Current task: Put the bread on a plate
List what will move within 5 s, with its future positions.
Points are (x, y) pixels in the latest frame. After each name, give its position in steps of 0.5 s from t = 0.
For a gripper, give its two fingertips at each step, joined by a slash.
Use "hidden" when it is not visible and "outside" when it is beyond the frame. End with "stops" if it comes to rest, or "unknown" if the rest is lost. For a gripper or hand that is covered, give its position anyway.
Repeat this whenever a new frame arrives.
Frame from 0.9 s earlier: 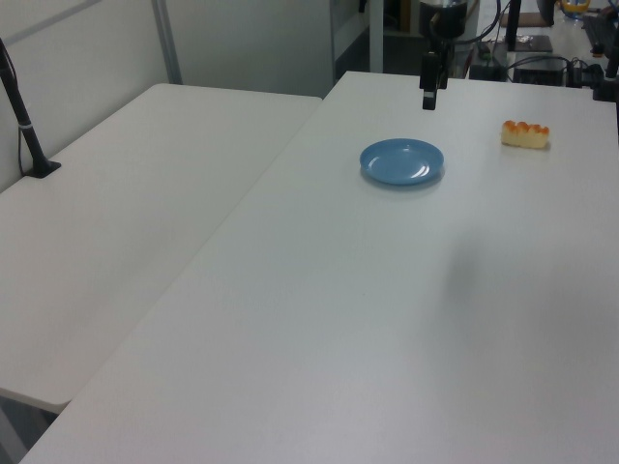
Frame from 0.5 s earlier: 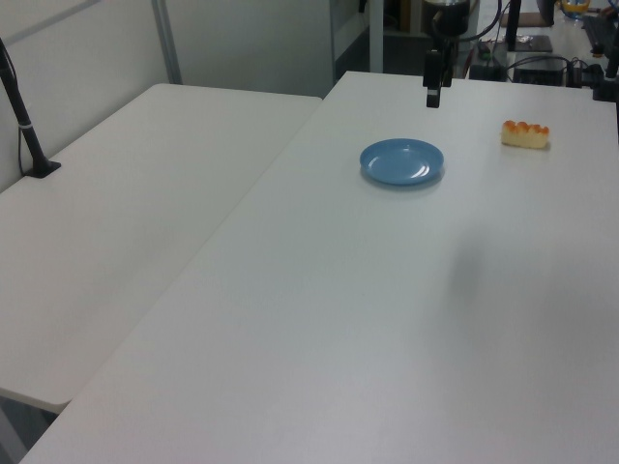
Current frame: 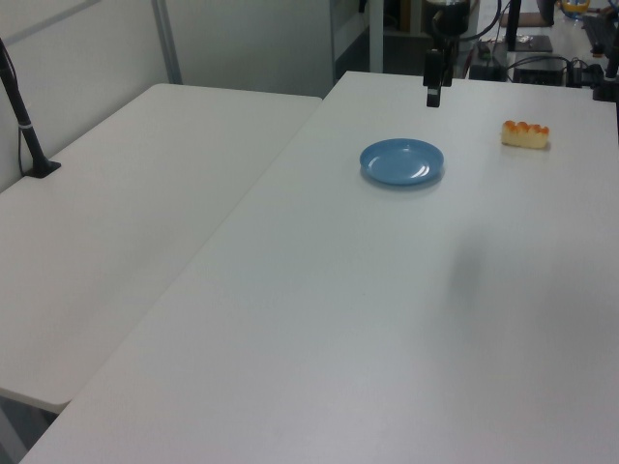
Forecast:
yellow bread with orange top: (525, 134) (525, 134) (525, 134) (525, 134) (525, 134) (525, 134) (523, 132) (475, 118) (421, 128) (401, 151) (398, 158)
gripper: (445, 87)/(433, 107) (445, 87)/(433, 107) (463, 73)/(452, 90) (492, 94)/(480, 112) (516, 113)/(507, 133) (531, 116)/(524, 136) (525, 130)/(521, 145) (480, 114)/(478, 117) (416, 128)/(413, 131) (407, 141)/(393, 155) (418, 99)/(402, 114)

